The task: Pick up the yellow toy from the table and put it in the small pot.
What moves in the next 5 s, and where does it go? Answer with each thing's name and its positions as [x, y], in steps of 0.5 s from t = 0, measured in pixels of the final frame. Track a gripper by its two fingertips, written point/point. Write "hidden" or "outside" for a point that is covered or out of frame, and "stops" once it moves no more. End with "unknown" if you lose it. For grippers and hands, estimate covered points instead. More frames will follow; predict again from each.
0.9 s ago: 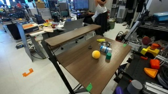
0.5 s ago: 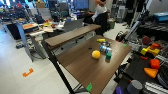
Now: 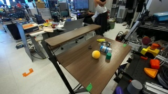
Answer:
yellow plush ball: [96, 55] [96, 55] [96, 55] [96, 55] [96, 55] [96, 54] [97, 50] [102, 44] [109, 39] [108, 40] [106, 41]
gripper: [139, 12]/[131, 18] [137, 13]/[129, 19] [119, 27]/[108, 29] [108, 42]/[97, 44] [103, 52]/[93, 55] [100, 54]/[92, 56] [97, 53]/[94, 53] [104, 43]/[102, 43] [110, 41]/[109, 40] [110, 41]/[108, 41] [108, 42]/[106, 42]

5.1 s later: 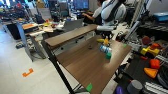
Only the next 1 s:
gripper: [108, 42]/[106, 42] [109, 42]/[103, 41] [110, 41]/[102, 40]

